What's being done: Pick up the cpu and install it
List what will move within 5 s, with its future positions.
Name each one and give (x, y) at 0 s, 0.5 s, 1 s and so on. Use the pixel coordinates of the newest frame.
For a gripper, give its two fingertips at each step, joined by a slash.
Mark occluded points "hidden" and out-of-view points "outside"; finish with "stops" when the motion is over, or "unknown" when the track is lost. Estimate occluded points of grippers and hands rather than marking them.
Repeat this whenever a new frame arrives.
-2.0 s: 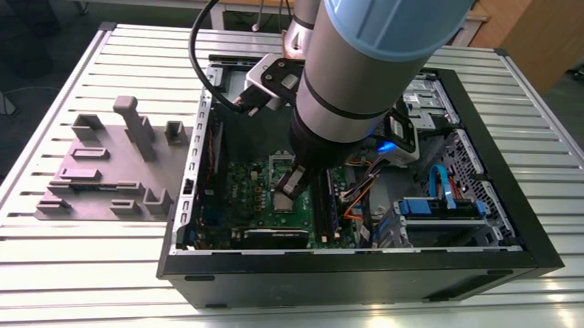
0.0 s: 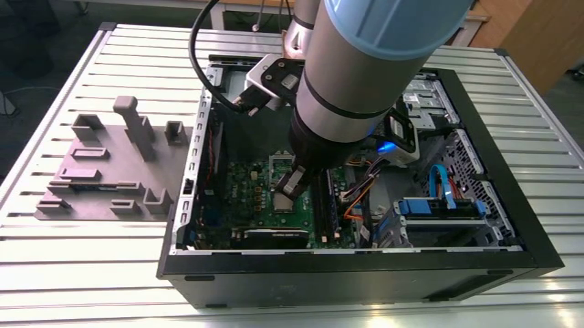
gripper: (304, 181)/(304, 181) (304, 181)/(304, 181) (306, 179)/(306, 179) (311, 173)/(311, 173) (315, 168)/(315, 168) (315, 165)/(315, 165) (314, 166)/(314, 166) (315, 162)/(315, 162) (315, 156)/(315, 156) stops

